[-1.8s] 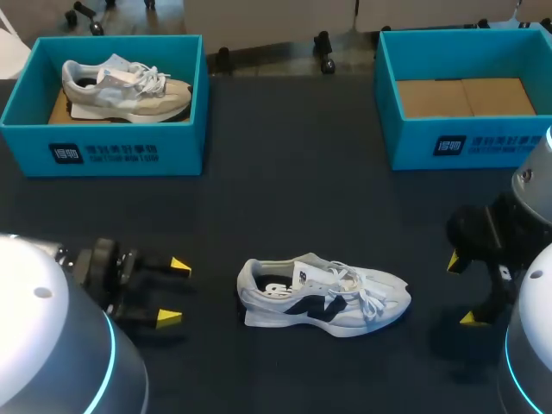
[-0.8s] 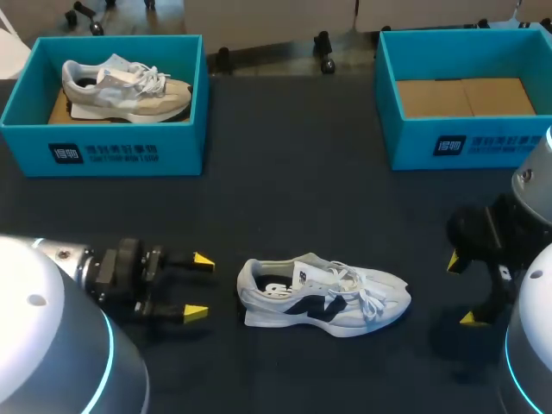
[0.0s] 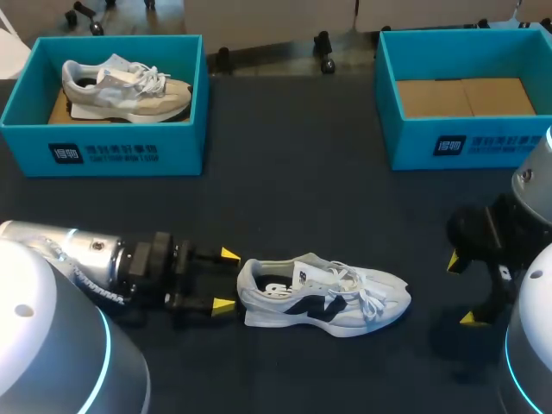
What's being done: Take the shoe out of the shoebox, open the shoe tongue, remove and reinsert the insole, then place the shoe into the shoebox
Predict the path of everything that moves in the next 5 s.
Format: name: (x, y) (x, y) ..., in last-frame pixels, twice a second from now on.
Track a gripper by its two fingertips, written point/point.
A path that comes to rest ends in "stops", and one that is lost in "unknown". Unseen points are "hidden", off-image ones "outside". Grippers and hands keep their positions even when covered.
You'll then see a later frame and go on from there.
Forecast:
robot's left gripper: (239, 264)/(234, 303) (247, 273)/(241, 311) (253, 276)/(248, 315) (257, 275)/(254, 314) (262, 273)/(260, 312) (267, 275)/(265, 314) (269, 274)/(268, 314) (274, 276)/(273, 316) stops
robot's right gripper: (467, 322)/(455, 275) (467, 322)/(455, 275) (467, 322)/(455, 275) (467, 322)/(455, 275) (467, 322)/(455, 275) (467, 322)/(455, 275) (467, 322)/(455, 275) (467, 322)/(455, 275) (467, 322)/(455, 275) (467, 322)/(455, 275) (432, 293)/(443, 256)

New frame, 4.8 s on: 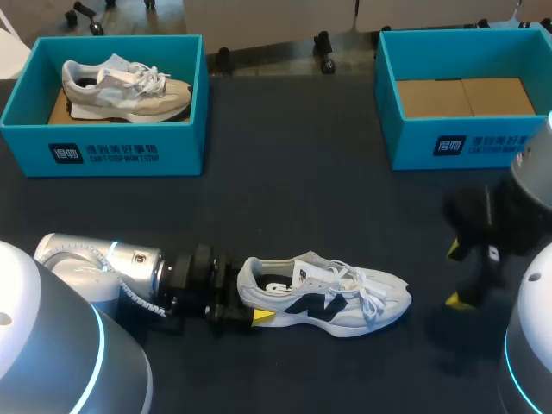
robot's right gripper: (453, 305)/(453, 262) (407, 285)/(435, 256) (380, 268)/(425, 257) (341, 259)/(393, 262) (317, 250)/(369, 247) (301, 259)/(351, 253) (290, 266)/(339, 257) (288, 275)/(336, 266) (286, 273)/(333, 262) (293, 286)/(339, 273) (304, 290)/(350, 276)

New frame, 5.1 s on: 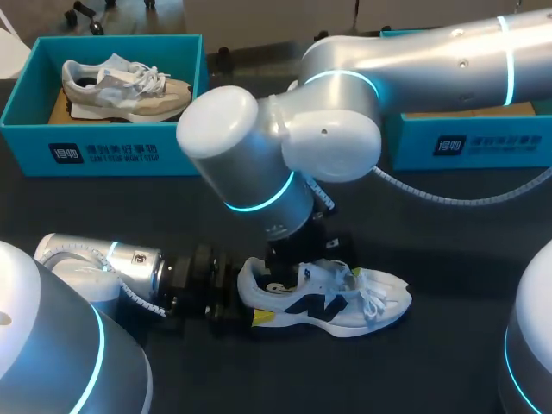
robot's right gripper: (307, 290)/(353, 276) (318, 283)/(367, 274) (318, 272)/(367, 271) (324, 271)/(349, 273) (326, 269)/(347, 270) (338, 271)/(345, 272) (352, 272)/(354, 272) (379, 281)/(380, 281) (389, 290)/(390, 290) (390, 295)/(403, 298) (379, 282)/(419, 290)

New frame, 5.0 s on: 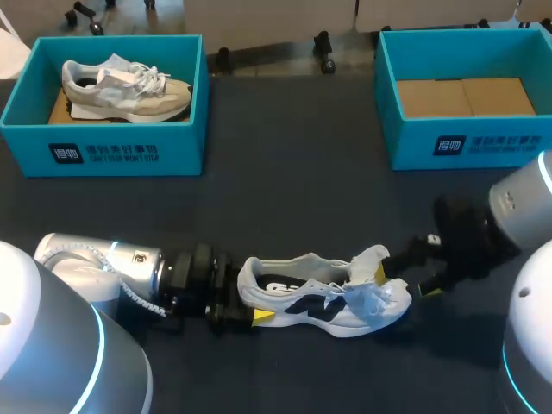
robot's right gripper: (379, 282)/(419, 290) (371, 246)/(404, 237) (367, 232)/(368, 231) (362, 230)/(362, 230) (341, 250)/(341, 250) (321, 251)/(321, 251) (305, 267)/(305, 267) (301, 276)/(301, 276) (295, 280)/(295, 280) (295, 291)/(295, 291) (311, 289)/(311, 289)

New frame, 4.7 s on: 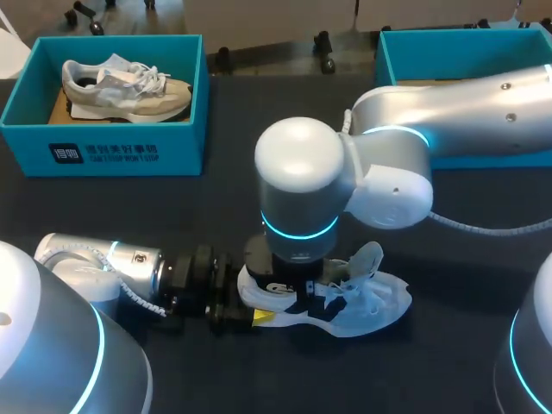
robot's right gripper: (301, 292)/(301, 292) (317, 288)/(317, 288) (321, 291)/(321, 279) (322, 297)/(324, 279) (317, 304)/(318, 290) (315, 313)/(316, 305) (314, 312)/(314, 309) (312, 299)/(312, 296) (319, 293)/(319, 290) (320, 288)/(320, 285) (309, 283)/(309, 280)

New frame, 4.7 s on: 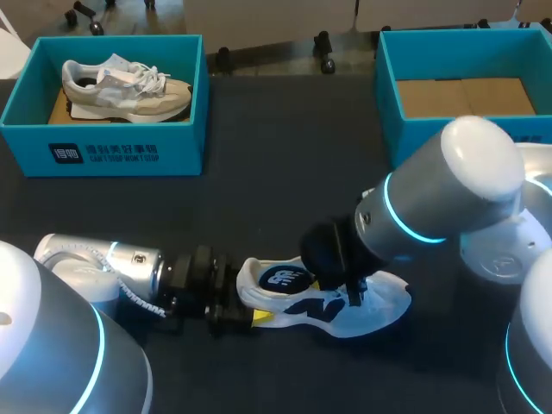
robot's right gripper: (315, 285)/(315, 282) (308, 288)/(303, 273) (312, 284)/(306, 265) (314, 268)/(308, 250) (308, 261)/(295, 234) (307, 261)/(290, 227) (303, 250)/(298, 239) (295, 250)/(290, 240) (290, 249)/(285, 241) (286, 254)/(283, 250) (286, 254)/(286, 254)

